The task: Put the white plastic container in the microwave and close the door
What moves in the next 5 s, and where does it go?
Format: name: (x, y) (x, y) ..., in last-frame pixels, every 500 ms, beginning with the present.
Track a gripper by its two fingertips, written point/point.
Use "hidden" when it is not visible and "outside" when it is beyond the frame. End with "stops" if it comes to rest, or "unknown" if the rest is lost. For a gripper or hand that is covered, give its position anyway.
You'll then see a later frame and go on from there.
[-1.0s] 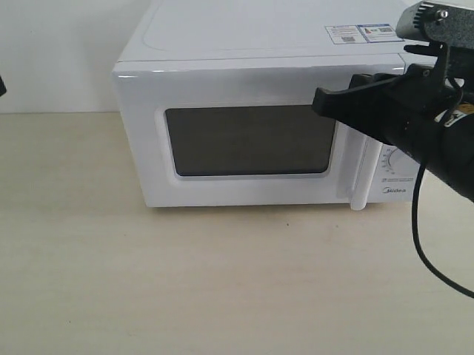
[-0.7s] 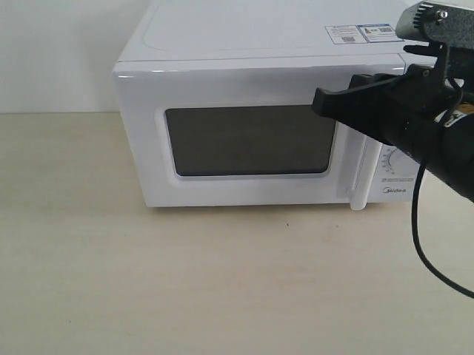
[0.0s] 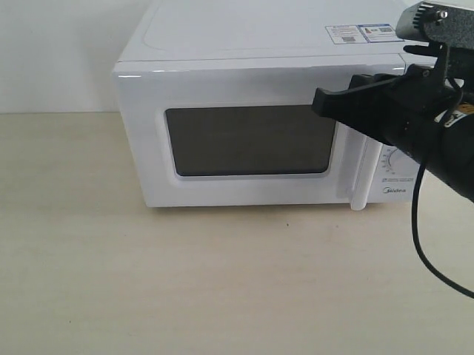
robot's right gripper: (355, 82)/(355, 82) (355, 82)/(355, 82) (355, 82)/(355, 82) (355, 82)/(355, 82) (355, 82)/(355, 82) (355, 82)/(355, 82) (343, 104)/(343, 104) (463, 97)/(463, 97) outside outside outside

